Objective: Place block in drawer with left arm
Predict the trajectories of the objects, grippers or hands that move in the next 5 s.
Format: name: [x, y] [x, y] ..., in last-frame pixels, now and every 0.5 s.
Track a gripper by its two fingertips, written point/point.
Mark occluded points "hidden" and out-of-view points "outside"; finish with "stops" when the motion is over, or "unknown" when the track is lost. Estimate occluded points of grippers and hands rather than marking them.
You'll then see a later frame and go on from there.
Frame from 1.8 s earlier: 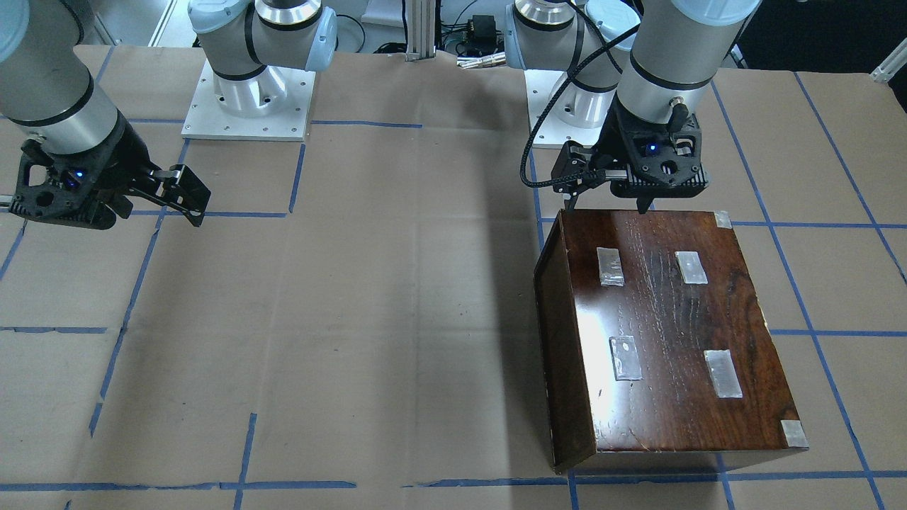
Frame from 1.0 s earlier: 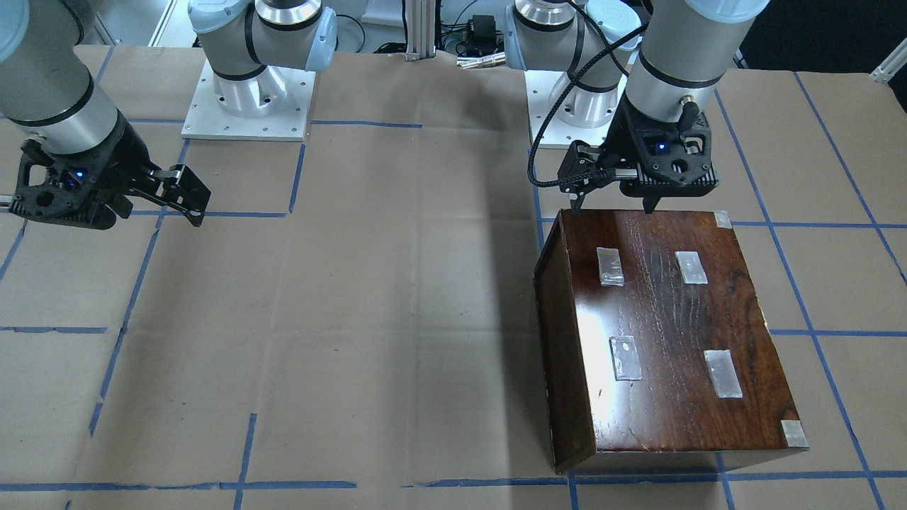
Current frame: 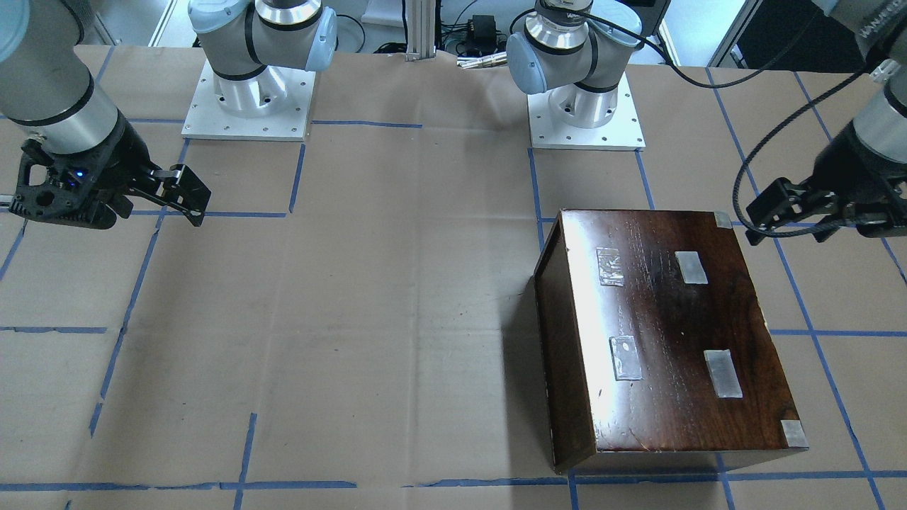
light wooden drawer: [666, 334] [666, 334] [666, 334] [666, 334] [666, 334] [666, 334] [666, 334] [666, 334] [668, 334] [679, 334] [693, 334]
robot's left gripper: [810, 237]/[749, 240] [881, 270]/[825, 273] [865, 294]/[816, 293] [836, 315]/[791, 310] [825, 322]/[782, 316] [810, 328]/[769, 320] [797, 334]/[758, 326] [792, 338]/[753, 330] [796, 341]/[757, 332] [807, 344]/[767, 336] [823, 341]/[784, 334]

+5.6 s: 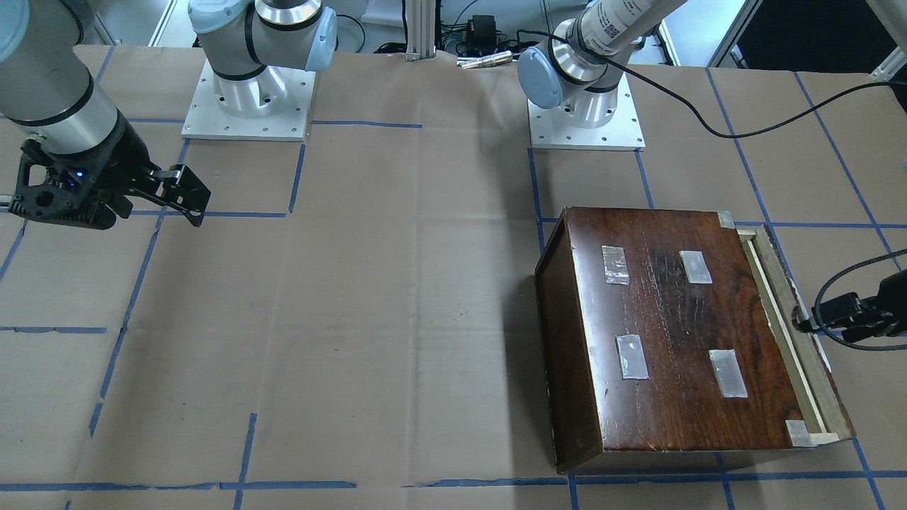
light wooden drawer: [710, 334] [729, 334] [741, 334] [751, 334] stops
robot's left gripper: [842, 338]/[800, 332] [860, 331]/[818, 324] [871, 331]/[828, 324] [889, 328]/[843, 319] outside/[878, 314] outside outside outside outside outside outside

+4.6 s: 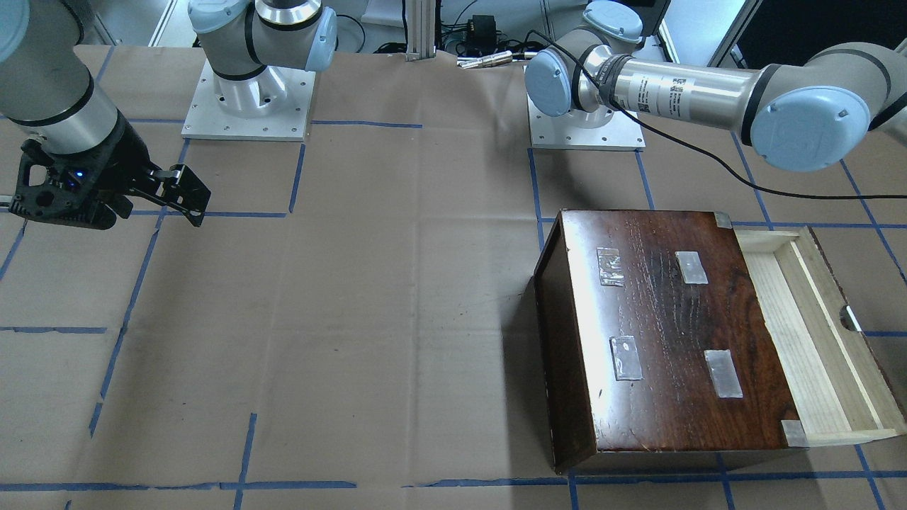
yellow block: hidden hidden hidden hidden hidden hidden hidden hidden [842, 302] [816, 306] [792, 309]
robot's left gripper: outside outside outside outside outside outside outside outside/[906, 288] [857, 292]/[825, 293] [806, 291]/[776, 293] [795, 298]/[766, 300]

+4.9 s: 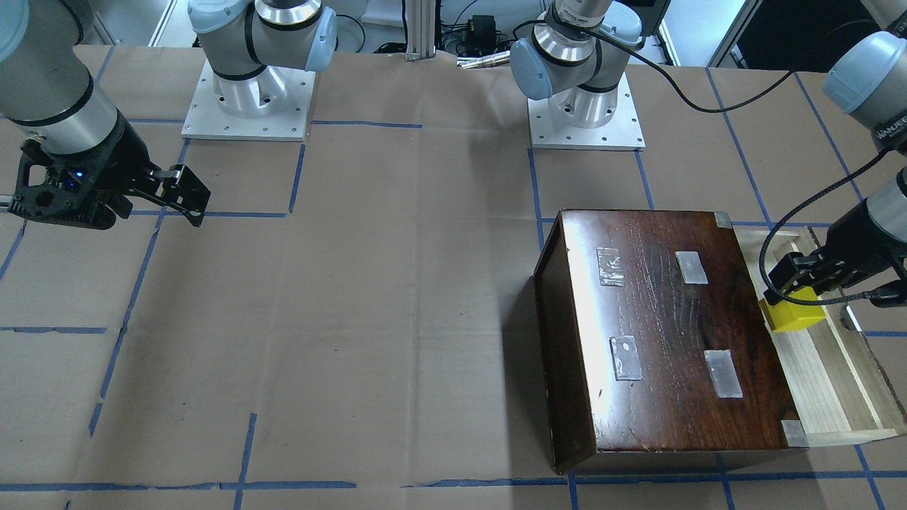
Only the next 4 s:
robot's left gripper: [797, 298]/[768, 300] [788, 300]/[759, 302] [829, 292]/[776, 296] [841, 266]/[785, 273] [793, 243]/[736, 252] [706, 214]/[645, 218] [649, 202]/[587, 206] [634, 202]/[572, 207] [632, 203]/[570, 208]

